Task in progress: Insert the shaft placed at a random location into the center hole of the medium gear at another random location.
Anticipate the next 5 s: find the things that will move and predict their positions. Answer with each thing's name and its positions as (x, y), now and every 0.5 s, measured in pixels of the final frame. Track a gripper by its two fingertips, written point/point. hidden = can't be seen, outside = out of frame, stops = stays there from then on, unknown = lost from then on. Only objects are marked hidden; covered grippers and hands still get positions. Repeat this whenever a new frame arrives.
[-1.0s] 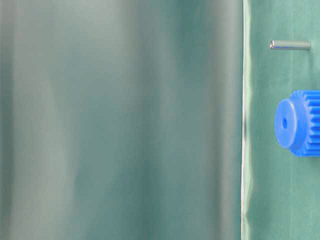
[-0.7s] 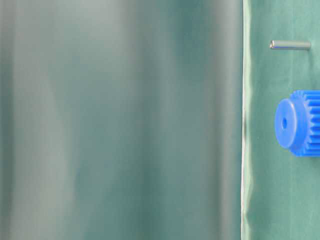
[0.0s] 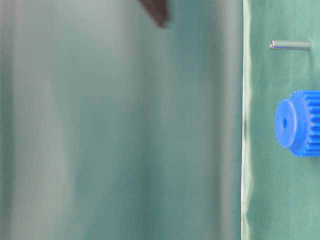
silver metal shaft: (290, 45) (290, 45) (290, 45) (290, 45) (282, 45) (264, 45) (245, 45) (244, 64) (248, 116) (251, 126) (264, 125)
black robot gripper: (162, 26)/(164, 23) (244, 46)/(232, 43) (273, 50)/(258, 46) (274, 54)/(264, 51) (266, 54)/(261, 53) (246, 54)/(243, 53) (228, 54)/(226, 53) (227, 74)/(225, 72) (230, 126)/(228, 123) (233, 137)/(231, 134) (245, 135)/(242, 132)

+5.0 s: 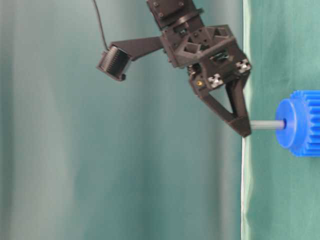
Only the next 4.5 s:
silver metal shaft: (263, 125) (280, 123) (294, 123) stops
black robot gripper: (245, 136)/(242, 133) (262, 134)/(258, 132) (277, 134)/(272, 131) (279, 134)/(274, 131) (275, 139)/(258, 128) (234, 129)/(223, 119) (226, 94)/(215, 89) (222, 83)/(212, 79) (219, 72)/(209, 70) (217, 65)/(207, 64)

